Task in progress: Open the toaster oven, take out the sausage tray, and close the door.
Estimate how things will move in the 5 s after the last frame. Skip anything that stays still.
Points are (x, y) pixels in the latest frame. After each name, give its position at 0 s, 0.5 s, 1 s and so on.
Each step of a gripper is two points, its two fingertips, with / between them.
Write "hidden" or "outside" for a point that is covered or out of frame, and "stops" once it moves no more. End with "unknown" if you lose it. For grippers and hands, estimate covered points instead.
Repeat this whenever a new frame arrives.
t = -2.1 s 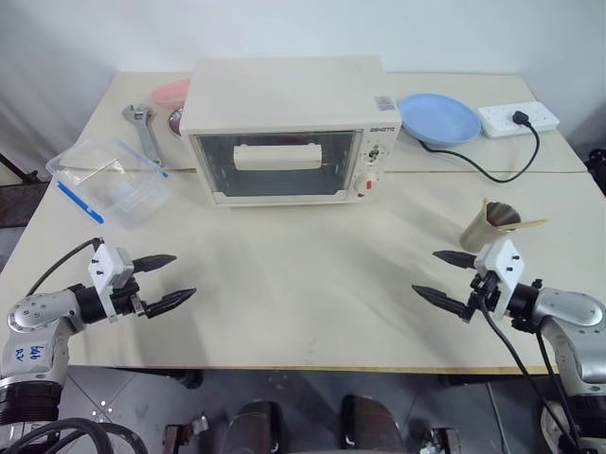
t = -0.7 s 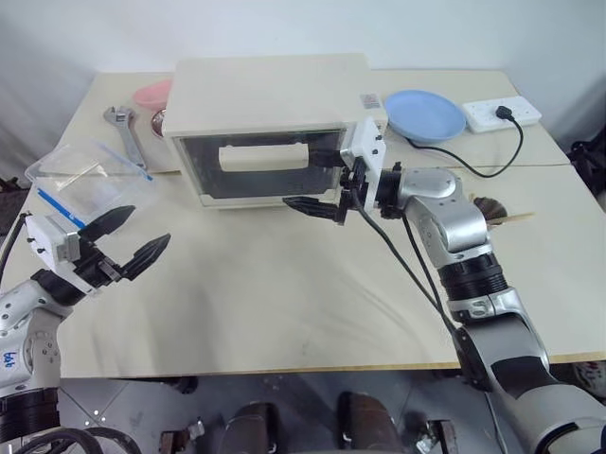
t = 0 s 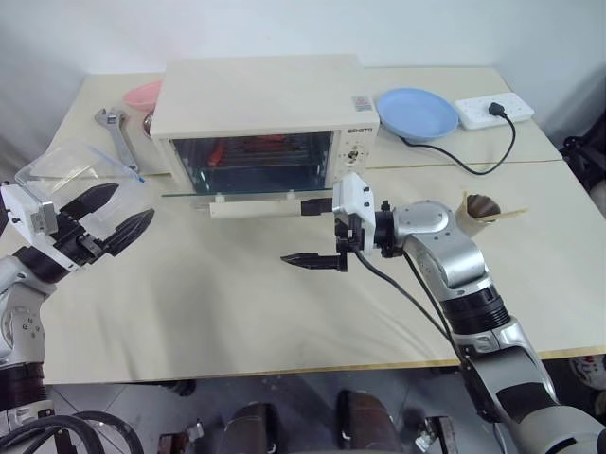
glass toaster oven door with white handle: (251, 197) (253, 199) (259, 210) (264, 221) (266, 230) (268, 238) (262, 239) stops
left gripper: (119, 184)/(154, 210) (147, 179)/(159, 189) (188, 191)/(192, 195) (204, 200)/(207, 204) (206, 204)/(209, 209) (207, 209)/(210, 214) (161, 195)/(191, 209) (146, 189)/(189, 203) (151, 185)/(193, 200) (155, 183)/(197, 198) (162, 172)/(202, 187)
right gripper: (289, 208)/(280, 258) (290, 211)/(281, 262) (301, 228)/(292, 276) (303, 225)/(292, 265) (295, 205)/(281, 232) (286, 185)/(270, 200) (282, 147)/(278, 173) (283, 142)/(282, 166) (285, 144)/(284, 163) (287, 154)/(286, 160) (288, 167)/(288, 172)

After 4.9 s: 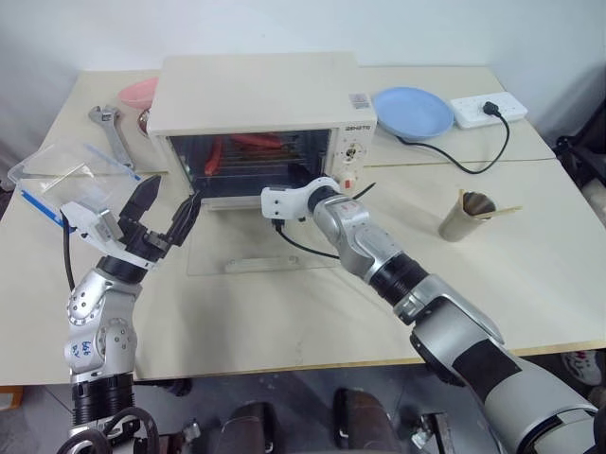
glass toaster oven door with white handle: (259, 241) (260, 240) (265, 239) stops
metal baking tray: (253, 152) (256, 166) (263, 182) (274, 197) (272, 202) (268, 205) (268, 201) (262, 201) (261, 201) (260, 210) (260, 218)
red sausage: (214, 155) (214, 168) (220, 187) (228, 205) (223, 215) (219, 218) (218, 217) (214, 219) (213, 219) (221, 228) (223, 239)
red sausage: (255, 134) (255, 143) (260, 161) (268, 175) (262, 183) (258, 184) (256, 180) (252, 180) (250, 180) (248, 189) (250, 198)
red sausage: (258, 141) (259, 153) (263, 172) (272, 186) (263, 223) (263, 229) (263, 226) (260, 226) (259, 227) (267, 233) (269, 245)
left gripper: (160, 175)/(202, 190) (168, 158)/(205, 175) (175, 153)/(210, 175) (163, 166)/(199, 186) (156, 195)/(186, 208) (160, 218)/(174, 229) (159, 231)/(156, 242) (177, 213)/(179, 228) (204, 216)/(199, 230) (213, 219)/(211, 226) (216, 231)/(213, 237)
right gripper: (288, 164)/(288, 169) (291, 179)/(291, 184) (296, 199)/(298, 205) (310, 212)/(312, 219) (312, 217)/(313, 223) (311, 217)/(314, 224) (312, 213)/(315, 220) (310, 212)/(312, 219) (309, 211)/(312, 219) (307, 221)/(309, 227) (306, 229)/(308, 240)

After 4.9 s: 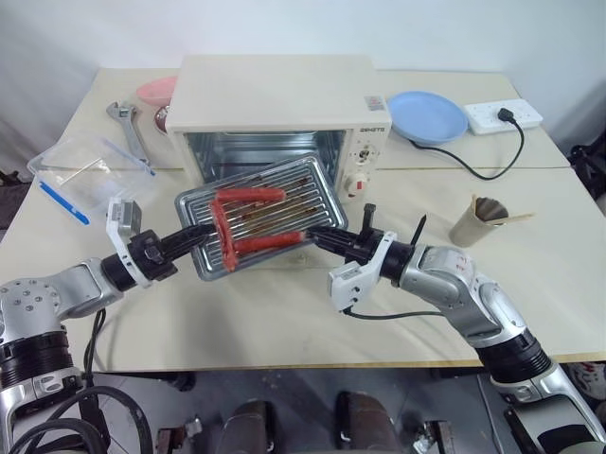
glass toaster oven door with white handle: (269, 238) (271, 238) (271, 237) (273, 237) (274, 237) (272, 239) (269, 227) (266, 177) (272, 166) stops
metal baking tray: (260, 215) (258, 234) (238, 241) (213, 240) (187, 238) (128, 255) (96, 268) (103, 287) (156, 288) (227, 285) (281, 262)
red sausage: (223, 236) (223, 252) (211, 261) (192, 266) (174, 271) (122, 293) (96, 309) (102, 324) (145, 321) (200, 310) (244, 277)
red sausage: (250, 195) (248, 212) (229, 221) (202, 222) (176, 223) (126, 254) (99, 274) (105, 288) (158, 280) (237, 274) (285, 257)
red sausage: (269, 242) (268, 256) (255, 261) (238, 255) (221, 249) (165, 258) (140, 266) (145, 282) (191, 291) (249, 298) (287, 282)
left gripper: (216, 227)/(213, 234) (217, 245)/(214, 251) (202, 256)/(201, 262) (181, 264)/(181, 271) (160, 271)/(162, 279) (108, 298)/(111, 303) (83, 315)/(86, 321) (91, 331)/(94, 337) (132, 324)/(134, 330) (191, 305)/(190, 311) (237, 268)/(234, 275)
right gripper: (306, 229)/(309, 236) (307, 230)/(307, 256) (320, 236)/(321, 264) (350, 251)/(350, 267) (379, 266)/(380, 270) (352, 263)/(353, 266) (333, 246)/(333, 250) (327, 195)/(327, 200) (340, 181)/(344, 199) (381, 203)/(387, 250) (394, 212)/(397, 259)

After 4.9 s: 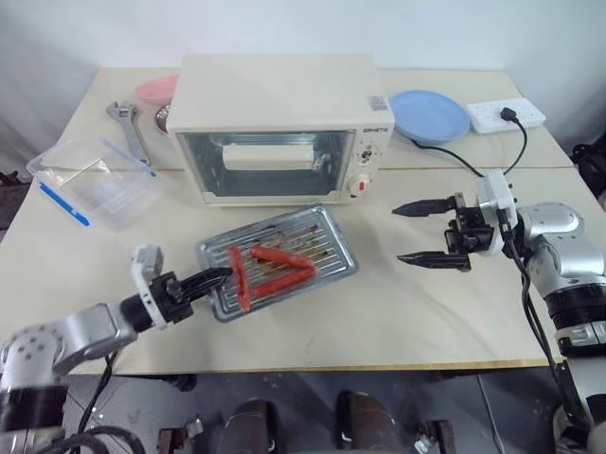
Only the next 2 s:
metal baking tray: (277, 262) (296, 263) stops
red sausage: (240, 278) (260, 271) stops
red sausage: (281, 256) (302, 261) (308, 264) (305, 267) (301, 269)
red sausage: (285, 281) (297, 285) stops
left gripper: (233, 270)/(229, 277) (255, 260)/(251, 266) (257, 250)/(251, 263) (216, 238)/(219, 263) (190, 239)/(196, 273)
right gripper: (392, 211)/(396, 257) (401, 218)/(404, 265) (406, 218)/(407, 266) (401, 221)/(403, 268) (396, 226)/(398, 271)

